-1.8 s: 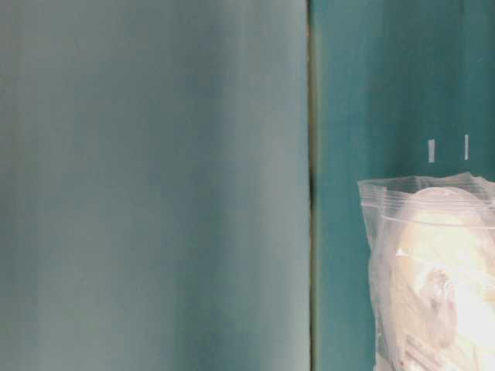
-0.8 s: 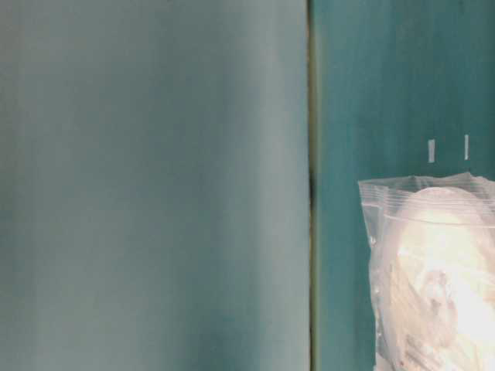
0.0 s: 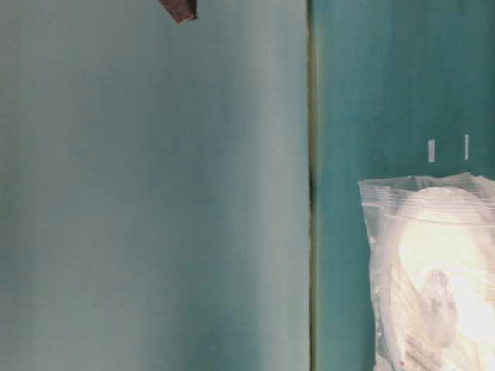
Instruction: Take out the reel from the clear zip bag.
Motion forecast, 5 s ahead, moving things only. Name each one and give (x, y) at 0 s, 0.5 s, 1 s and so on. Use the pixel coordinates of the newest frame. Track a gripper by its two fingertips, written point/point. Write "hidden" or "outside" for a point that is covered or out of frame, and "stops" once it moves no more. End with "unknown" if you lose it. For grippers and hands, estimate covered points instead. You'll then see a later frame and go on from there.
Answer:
white component reel: (440, 307) (440, 307) (440, 307) (439, 306) (439, 306) (439, 306) (439, 306) (439, 307) (439, 310) (440, 317) (442, 320)
black gripper: (188, 19)/(219, 0) (193, 21)/(224, 0) (201, 26)/(231, 0) (235, 22)/(266, 0) (296, 87)/(326, 56) (355, 149)/(382, 109) (388, 180)/(412, 137) (403, 209)/(423, 164) (414, 234)/(433, 189) (415, 238)/(436, 199) (420, 225)/(434, 202)

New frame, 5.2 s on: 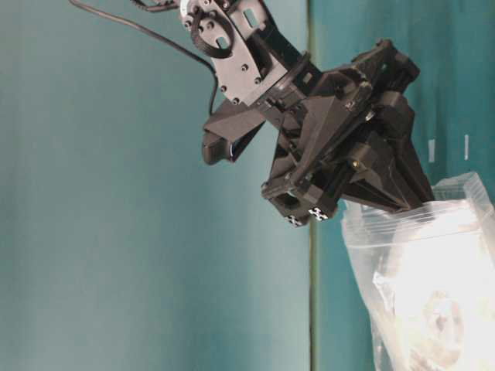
white component reel: (444, 322) (444, 310) (446, 255) (447, 210) (447, 165) (448, 121) (448, 79) (448, 43) (447, 23) stops
black gripper: (419, 214)/(431, 204) (424, 202)/(433, 191) (429, 154)/(436, 140) (430, 110)/(437, 96) (431, 67)/(437, 52) (432, 24)/(437, 14) outside outside outside outside outside

